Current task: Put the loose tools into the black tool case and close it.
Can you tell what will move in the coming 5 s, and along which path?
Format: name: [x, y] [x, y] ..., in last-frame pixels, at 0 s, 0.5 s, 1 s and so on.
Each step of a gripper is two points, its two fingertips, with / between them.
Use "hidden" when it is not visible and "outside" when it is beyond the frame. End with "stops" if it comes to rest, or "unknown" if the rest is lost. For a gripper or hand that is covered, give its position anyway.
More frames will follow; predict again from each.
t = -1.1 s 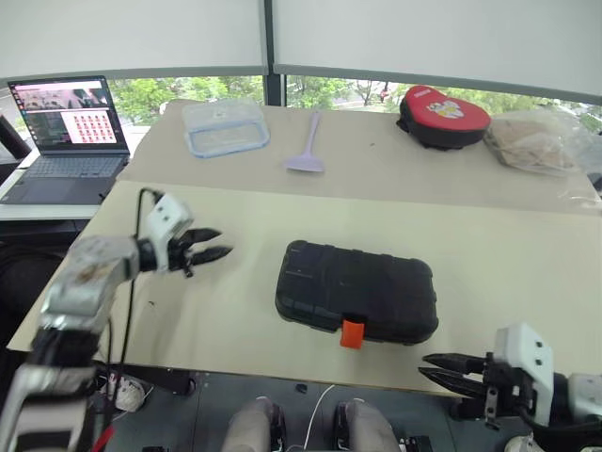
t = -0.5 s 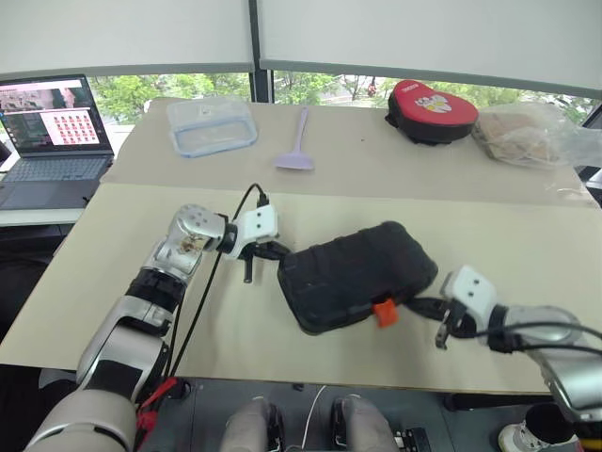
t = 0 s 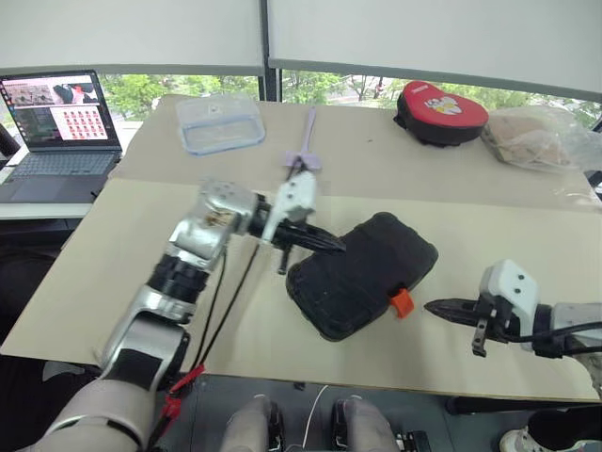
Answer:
left gripper: [345, 250]/[345, 247] [365, 278]/[366, 274] [367, 278]/[368, 274] [364, 276]/[365, 272] [367, 276]/[368, 272] stops
right gripper: [424, 307]/[425, 304] [409, 313]/[410, 310] [387, 316]/[388, 314] [402, 296]/[403, 293] [396, 300]/[397, 297] [401, 302]/[402, 299] [404, 319]/[404, 316] [389, 313]/[391, 309] [406, 305]/[407, 302] [407, 312]/[408, 309] [406, 328]/[407, 325]

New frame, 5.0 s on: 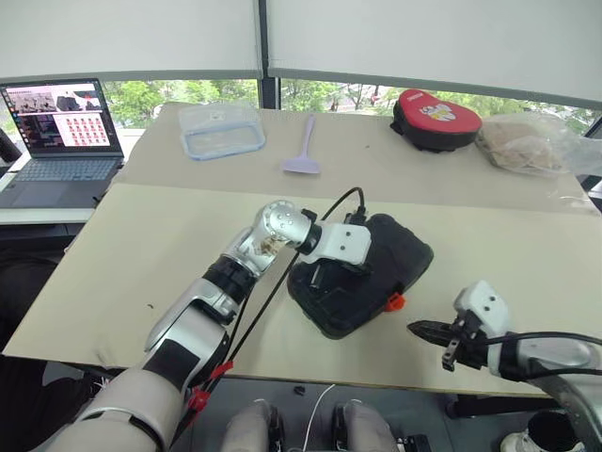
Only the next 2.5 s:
black tool case with orange latch: [360, 277] [357, 274] [355, 271] [354, 271] [344, 266] [344, 266]
left gripper: [370, 274]/[371, 270] [371, 272]/[372, 268] [370, 269]/[371, 266] [369, 269]/[370, 266] [365, 266]/[366, 262] [354, 263]/[356, 258]
right gripper: [406, 328]/[407, 325] [384, 310]/[386, 306] [390, 304]/[391, 301] [386, 305]/[388, 301] [376, 278]/[377, 274] [418, 282]/[420, 278]

